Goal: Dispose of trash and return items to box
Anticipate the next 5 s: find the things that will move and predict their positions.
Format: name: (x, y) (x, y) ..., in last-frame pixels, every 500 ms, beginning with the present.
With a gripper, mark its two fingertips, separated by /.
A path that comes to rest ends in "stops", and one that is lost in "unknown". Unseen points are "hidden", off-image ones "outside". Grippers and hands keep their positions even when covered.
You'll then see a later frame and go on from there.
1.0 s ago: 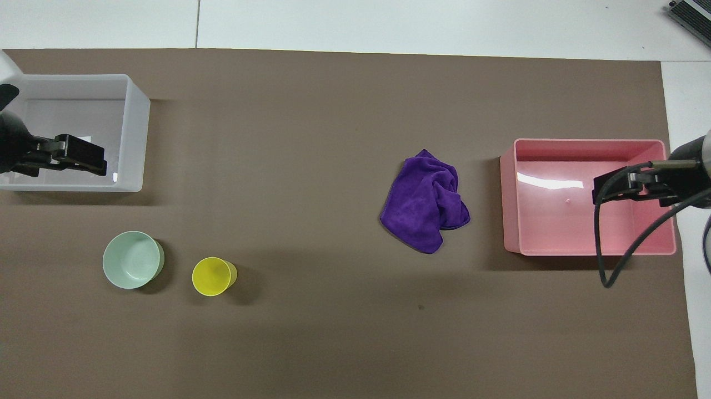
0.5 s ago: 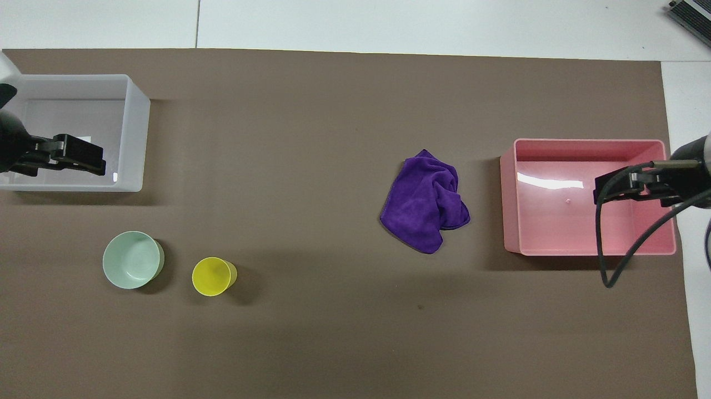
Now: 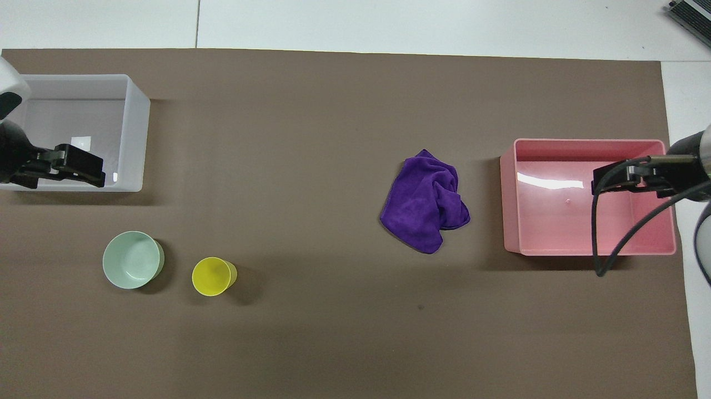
pale green bowl: (133, 259) (133, 259) (133, 259) (133, 259) (134, 260) (133, 262) (84, 239) (54, 154) (44, 120) (79, 130) (86, 133)
purple cloth: (424, 202) (424, 202) (424, 202) (424, 202) (425, 201) (433, 198) (476, 193) (542, 202) (567, 211) (557, 208) (548, 204)
robot's left gripper: (98, 179)/(35, 181) (88, 195)/(26, 199) (30, 220)/outside (84, 238)/(42, 245) (119, 260)/(91, 263) (116, 266)/(114, 266) (58, 243)/(56, 243) (32, 153)/(30, 153) (23, 127)/(21, 127) (60, 142)/(59, 142) (70, 132)/(43, 136)
robot's right gripper: (657, 190)/(596, 188) (599, 176)/(546, 175) (500, 186)/(456, 185) (461, 197)/(421, 195) (456, 209)/(420, 210) (443, 204)/(437, 203) (492, 189)/(488, 188) (571, 197)/(566, 195) (592, 205)/(588, 203) (601, 205)/(578, 196) (648, 198)/(595, 180)

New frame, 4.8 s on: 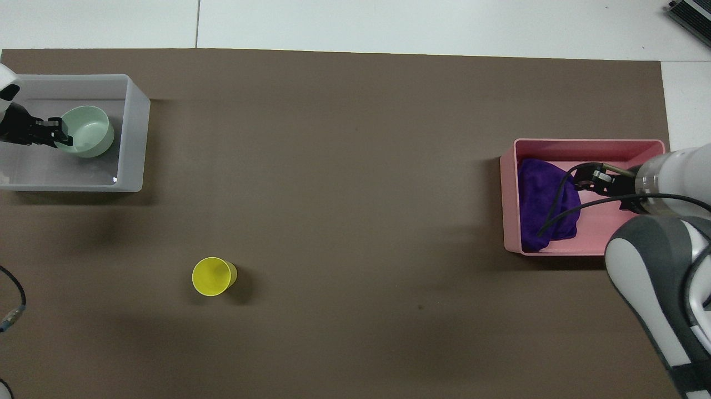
yellow cup: (214, 276) (214, 276) (214, 276) (214, 276) (214, 272) (205, 249) (123, 176) (74, 130) (77, 129) (81, 135) (79, 135)
robot's left gripper: (69, 141)/(56, 143) (55, 114)/(11, 118) (118, 172)/(70, 168) (191, 252)/(149, 242) (208, 271)/(186, 265) (198, 253)/(196, 253) (100, 174)/(98, 174) (44, 122)/(42, 122) (68, 138)/(66, 139) (70, 134)/(54, 138) (61, 116)/(10, 122)
robot's right gripper: (623, 202)/(580, 185) (667, 193)/(611, 173) (695, 181)/(632, 165) (685, 185)/(623, 171) stops

